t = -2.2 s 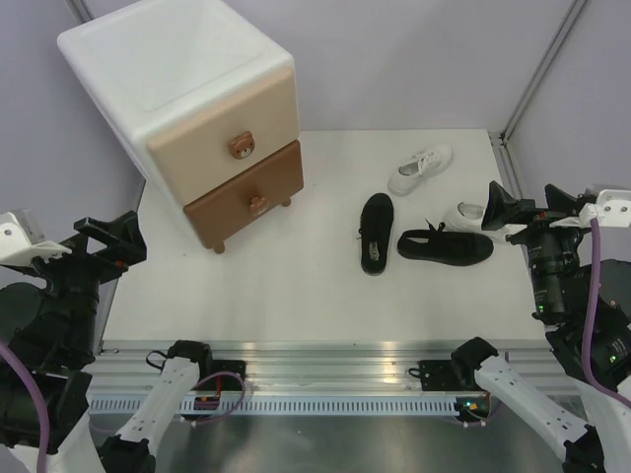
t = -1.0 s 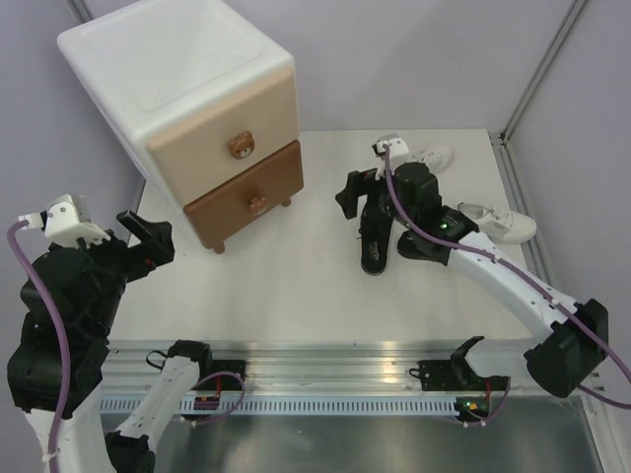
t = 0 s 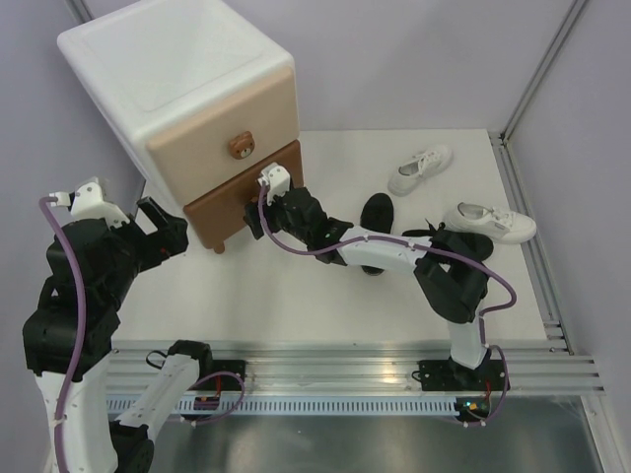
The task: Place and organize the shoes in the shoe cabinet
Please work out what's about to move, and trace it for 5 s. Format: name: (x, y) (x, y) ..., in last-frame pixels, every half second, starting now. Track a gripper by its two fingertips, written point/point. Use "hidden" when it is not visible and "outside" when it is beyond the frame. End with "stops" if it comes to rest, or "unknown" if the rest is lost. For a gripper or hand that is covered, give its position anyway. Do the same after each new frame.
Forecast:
brown-fronted drawer: (245, 195) (243, 194) (243, 194) (243, 195) (258, 206) (272, 217) (279, 223) (283, 226) stops
robot's right gripper: (247, 217)/(270, 199) (250, 214)/(265, 203) (244, 214)/(263, 200) (249, 212)/(264, 201) (270, 229)/(286, 216) (300, 251)/(316, 237) (313, 267)/(328, 253) (315, 273)/(331, 260) (318, 265)/(344, 248) (371, 212)/(399, 212) (388, 234)/(404, 237)

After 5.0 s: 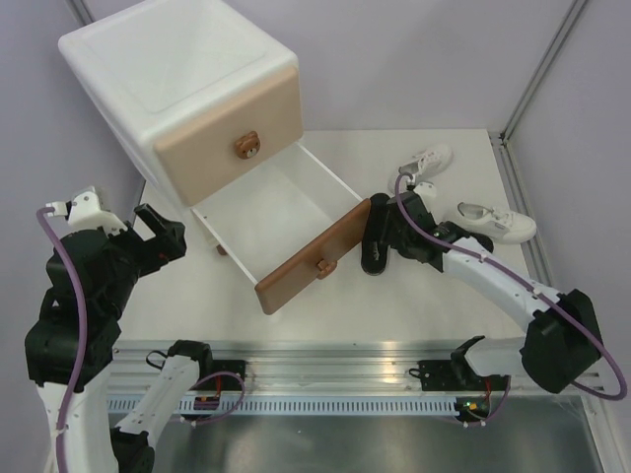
black sneaker: (376, 233) (377, 233) (386, 233) (369, 201) (344, 167) (310, 172) (285, 196) (281, 205) (279, 219) (268, 235) (267, 237)
robot's right gripper: (386, 235)/(402, 239) (379, 248)/(391, 252) (394, 252)/(394, 252) (422, 221)/(422, 221) (394, 167)/(394, 167) (319, 198)/(319, 198) (300, 220)/(300, 220) (297, 229)/(297, 229) (301, 240)/(301, 240) (294, 251)/(294, 251) (280, 244)/(280, 244)

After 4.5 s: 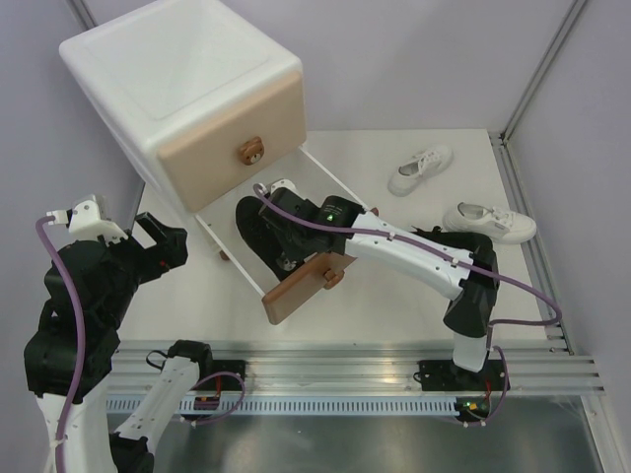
robot's left gripper: (143, 246)/(183, 230) (144, 246)/(183, 231) (143, 246)/(182, 230) (142, 247)/(181, 231) (137, 249)/(177, 231) (136, 250)/(176, 232) (134, 248)/(174, 231) (136, 248)/(176, 230) (138, 247)/(178, 230) (148, 240)/(187, 223) (149, 237)/(189, 219)
robot's right gripper: (294, 251)/(294, 251) (281, 245)/(281, 245) (287, 249)/(287, 249) (285, 249)/(287, 248) (277, 248)/(297, 237) (273, 222)/(302, 208) (330, 164)/(368, 167) (400, 187)/(426, 209) (403, 213)/(418, 235) (411, 228)/(419, 244) (417, 239)/(417, 239)

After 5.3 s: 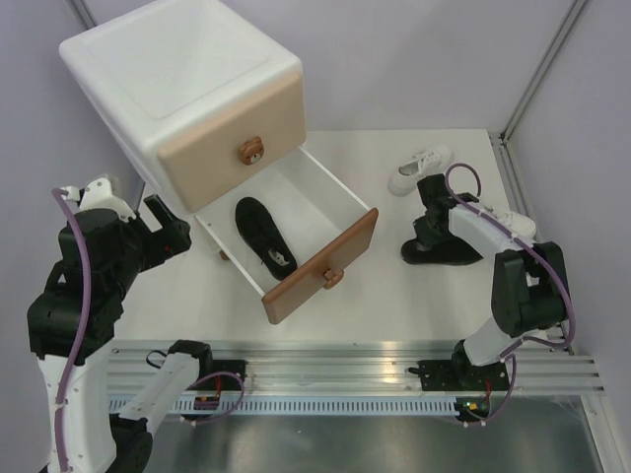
black sneaker: (449, 248) (453, 228) (403, 179) (320, 157) (307, 192) (302, 195) (300, 198) (295, 204) (282, 218) (279, 220) (285, 212)
robot's left gripper: (146, 243)/(186, 225) (142, 248)/(181, 230) (134, 244)/(174, 226) (135, 241)/(176, 224) (136, 231)/(177, 215) (134, 227)/(175, 210) stops
robot's right gripper: (421, 240)/(421, 240) (421, 231)/(421, 231) (407, 160)/(407, 160) (312, 190)/(312, 190) (299, 225)/(299, 225) (290, 226)/(290, 226) (290, 231)/(290, 231) (284, 234)/(284, 234) (275, 251)/(275, 251) (283, 255)/(283, 255) (297, 236)/(297, 236)

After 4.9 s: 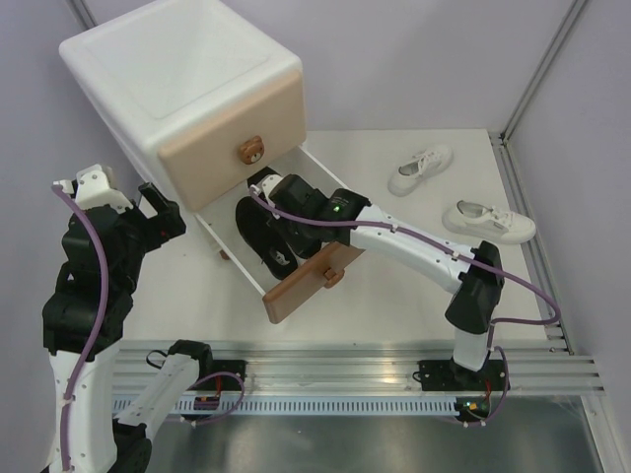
robot's right gripper: (293, 241)/(293, 241) (300, 232)/(300, 232) (299, 233)/(299, 233) (303, 239)/(303, 239) (301, 243)/(301, 243) (300, 243)/(300, 242) (294, 243)/(302, 235) (279, 221)/(301, 204) (309, 226)/(337, 205) (341, 270)/(365, 250) (334, 298)/(354, 277)

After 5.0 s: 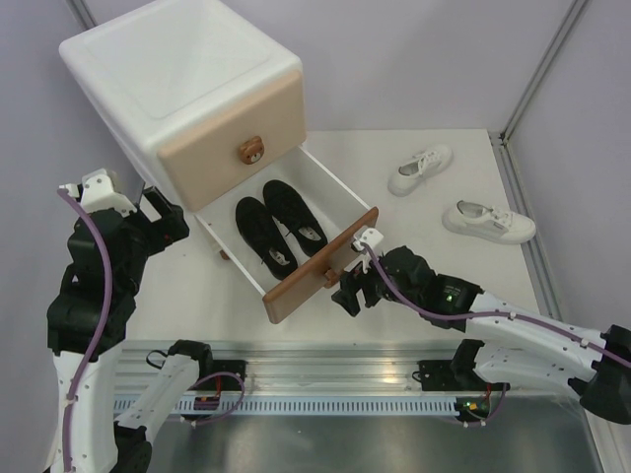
brown-fronted drawer: (289, 235) (289, 235) (288, 234) (282, 228) (272, 220) (257, 209) (248, 203) (246, 200) stops
black sneaker: (265, 237) (265, 237) (264, 237) (257, 229) (244, 215) (226, 199) hidden hidden hidden hidden hidden
black sneaker: (295, 217) (295, 217) (294, 216) (287, 208) (274, 195) (256, 180) hidden hidden hidden hidden hidden
robot's left gripper: (138, 226)/(178, 209) (137, 224)/(177, 206) (137, 223)/(177, 206) (136, 225)/(176, 207) (134, 229)/(174, 211) (137, 235)/(176, 217) (136, 238)/(175, 221) (138, 241)/(177, 224) (138, 241)/(178, 224) (138, 241)/(177, 225) (132, 240)/(171, 222)
robot's right gripper: (333, 297)/(353, 276) (324, 289)/(342, 272) (323, 287)/(337, 274) (316, 276)/(331, 263) (297, 258)/(312, 245) (271, 236)/(287, 224) (252, 219)/(269, 208) (248, 213)/(271, 198) (245, 198)/(271, 181) (244, 203)/(269, 186) (242, 173)/(271, 153)

